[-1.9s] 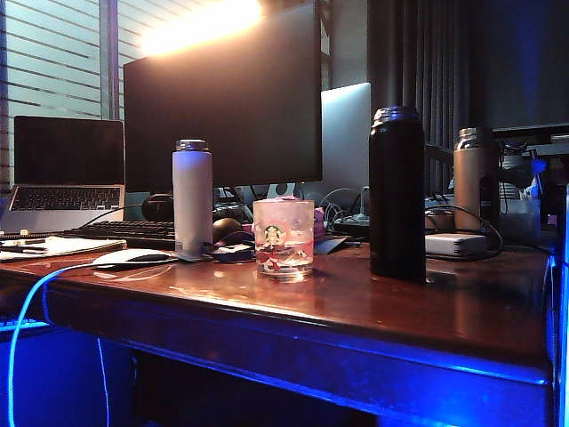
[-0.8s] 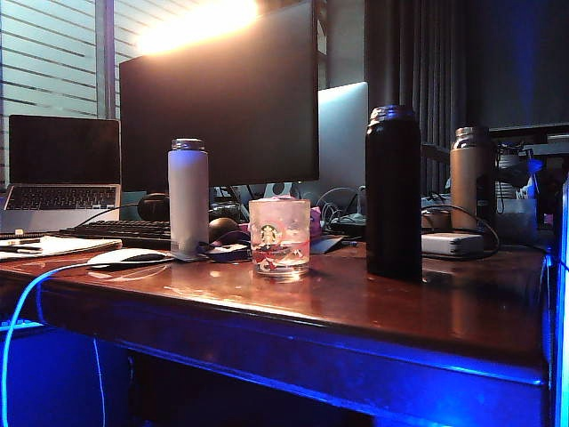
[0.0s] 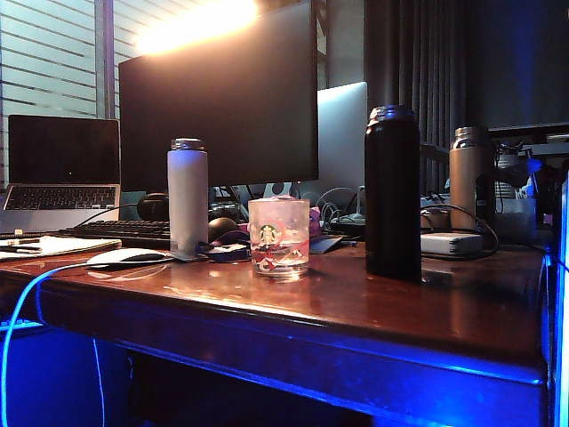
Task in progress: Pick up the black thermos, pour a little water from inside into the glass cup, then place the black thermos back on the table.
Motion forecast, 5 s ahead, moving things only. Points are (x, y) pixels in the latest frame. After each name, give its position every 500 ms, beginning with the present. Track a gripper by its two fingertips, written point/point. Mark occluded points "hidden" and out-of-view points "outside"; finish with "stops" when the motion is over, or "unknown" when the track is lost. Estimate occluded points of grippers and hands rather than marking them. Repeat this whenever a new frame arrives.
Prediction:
black thermos: (395, 193) (395, 193) (395, 193) (395, 193) (395, 193) (395, 193) (394, 193) (393, 193) (397, 192) (405, 190) (389, 172)
robot's right gripper: outside (505, 115)/(505, 115) (454, 98)/(516, 119) (410, 132)/(469, 145) (381, 166)/(450, 169) (364, 186)/(431, 188) (366, 178)/(430, 181) (360, 192)/(422, 193) (363, 194)/(424, 195) (375, 194)/(418, 193) (363, 184)/(403, 176)

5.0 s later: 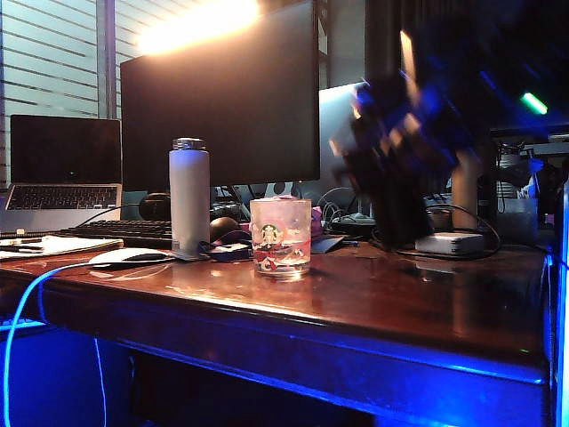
black thermos: (387, 170) (378, 180) (364, 195) (361, 196) (362, 191) (363, 183) (360, 176) (358, 171) (357, 172) (358, 188) (358, 162)
robot's right gripper: (359, 179)/(400, 170) (348, 185)/(381, 165) (345, 211)/(370, 183) (339, 214)/(357, 180) (344, 214)/(354, 177) (349, 208)/(352, 169) (350, 203)/(349, 164) (349, 199)/(344, 160) (348, 199)/(343, 160) (342, 212)/(349, 175) (333, 203)/(360, 177)

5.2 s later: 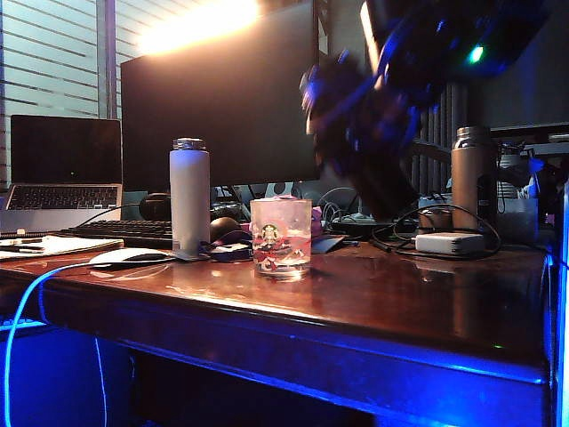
black thermos: (357, 153) (393, 131) (396, 159) (384, 186) (384, 190) stops
robot's right gripper: (333, 165)/(366, 146) (361, 137)/(403, 129) (359, 158)/(400, 159) (345, 187)/(383, 188) (342, 192)/(383, 193) (341, 191)/(393, 193) (353, 156)/(406, 160) (444, 97)/(446, 97) (553, 140)/(554, 140) outside outside

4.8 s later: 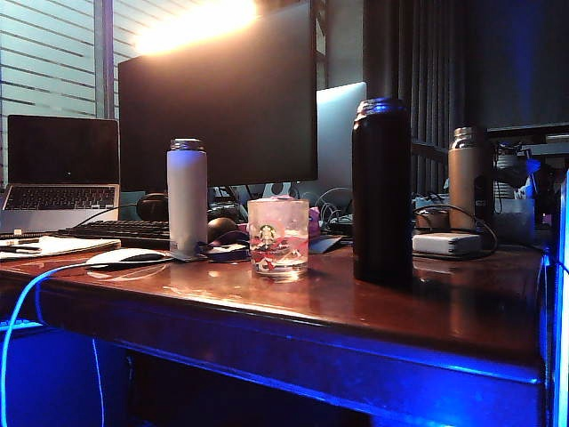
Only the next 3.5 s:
robot's left gripper: outside outside outside outside (13, 2)/(13, 2) outside outside outside

